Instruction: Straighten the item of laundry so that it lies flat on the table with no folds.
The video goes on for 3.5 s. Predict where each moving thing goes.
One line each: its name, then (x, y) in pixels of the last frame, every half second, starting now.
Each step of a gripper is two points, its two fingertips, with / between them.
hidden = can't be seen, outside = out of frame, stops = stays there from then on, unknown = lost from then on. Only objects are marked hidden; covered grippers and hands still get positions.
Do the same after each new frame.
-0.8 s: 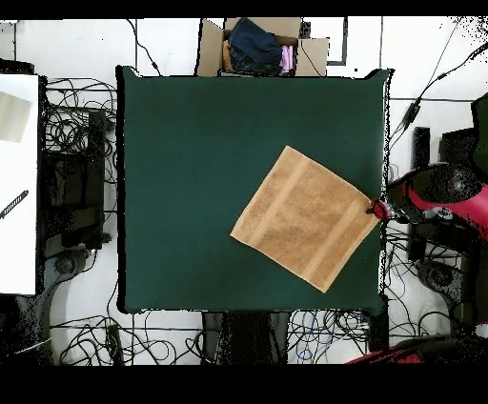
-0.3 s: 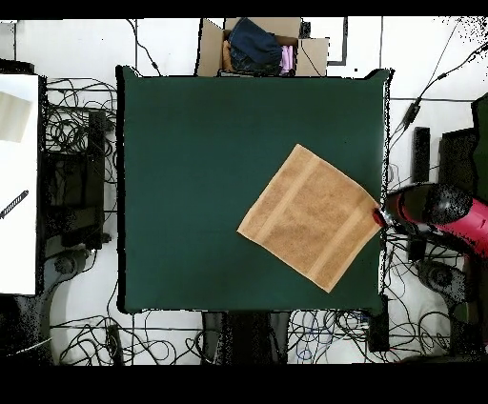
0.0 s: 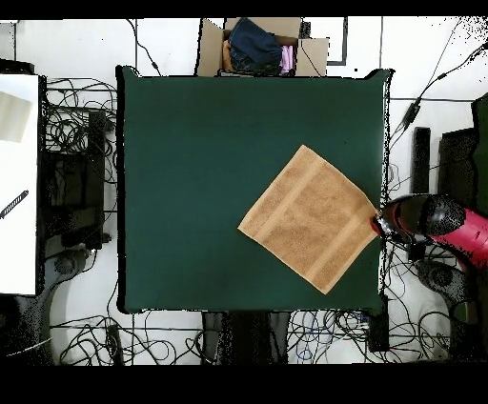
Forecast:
gripper: (374, 218)/(374, 218) (369, 232)/(381, 226) (374, 238)/(386, 231) (374, 242)/(386, 235) (371, 247)/(383, 240) (368, 252)/(380, 244) stops

